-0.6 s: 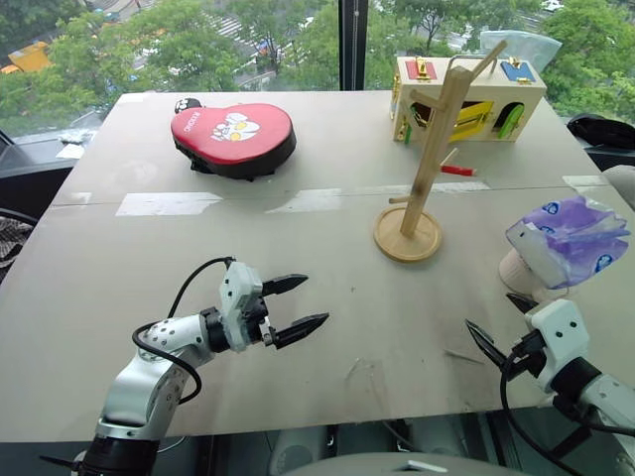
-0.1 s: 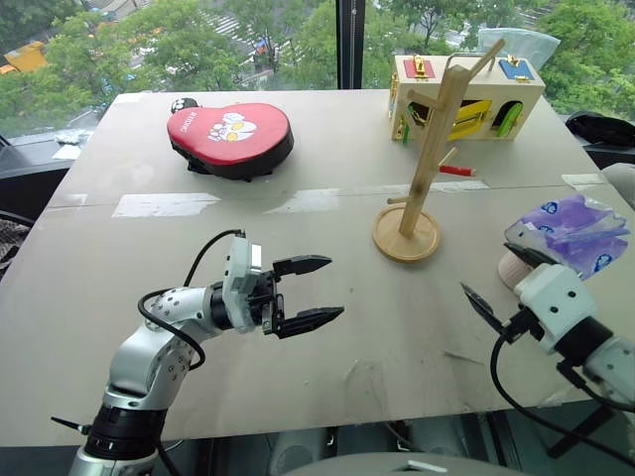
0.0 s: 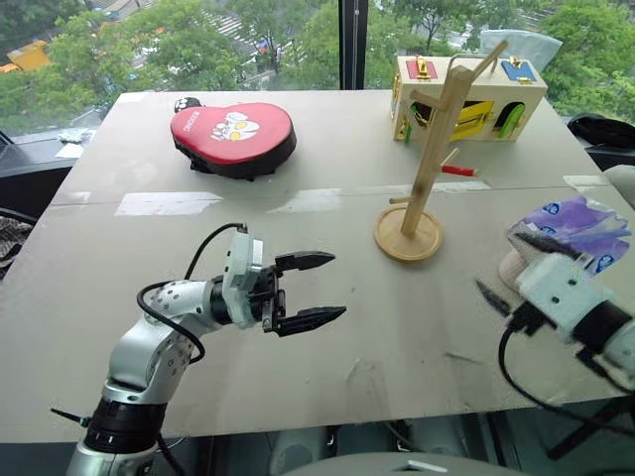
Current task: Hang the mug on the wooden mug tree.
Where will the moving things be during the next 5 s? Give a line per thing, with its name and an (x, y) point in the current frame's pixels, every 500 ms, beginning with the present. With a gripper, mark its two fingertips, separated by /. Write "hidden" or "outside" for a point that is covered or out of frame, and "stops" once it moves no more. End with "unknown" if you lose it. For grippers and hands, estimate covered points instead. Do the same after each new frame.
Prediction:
purple tissue pack: (568, 241) (568, 238) (568, 236) (574, 229) (615, 227) (608, 247) (589, 259) (587, 259) (584, 258) stops
pink HOME mug: (541, 262) (541, 262) (541, 262) (541, 262) (541, 262) (541, 262) (541, 262) (540, 261) (538, 261) (535, 268) (519, 249)
left gripper: (335, 257)/(347, 308) (344, 261)/(356, 315) (354, 264)/(365, 322) (352, 265)/(363, 323) (346, 265)/(357, 322) (348, 260)/(363, 317) (351, 259)/(366, 316) (349, 262)/(361, 319) (348, 267)/(361, 324) (348, 262)/(361, 317) (337, 243)/(352, 295)
right gripper: (513, 233)/(475, 280) (536, 235)/(500, 270) (558, 237)/(526, 260) (572, 231)/(555, 243) (631, 210)/(617, 224) outside (624, 241)/(595, 250) (580, 277)/(538, 294) (561, 283)/(547, 290) (561, 284)/(551, 291) (558, 244)/(550, 253)

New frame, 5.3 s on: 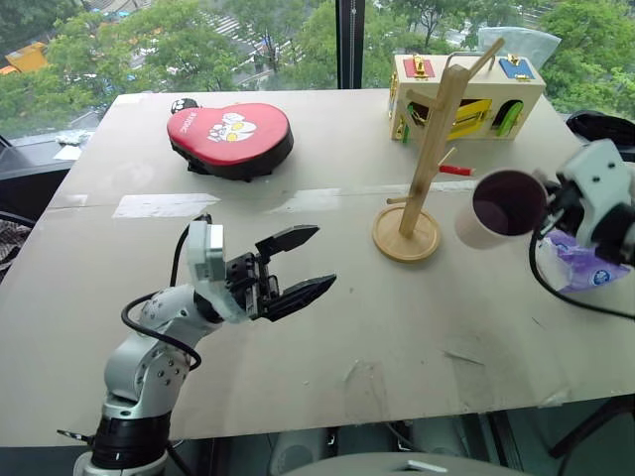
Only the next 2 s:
pink HOME mug: (502, 208) (478, 201) (454, 194) (453, 200) (454, 206)
left gripper: (319, 227)/(336, 276) (314, 228)/(335, 275) (309, 230)/(334, 275) (300, 239)/(327, 279) (294, 252)/(320, 285)
right gripper: (548, 182)/(541, 191) (517, 170)/(511, 180) (487, 158)/(482, 168) (510, 179)/(492, 203) (537, 217)/(512, 251)

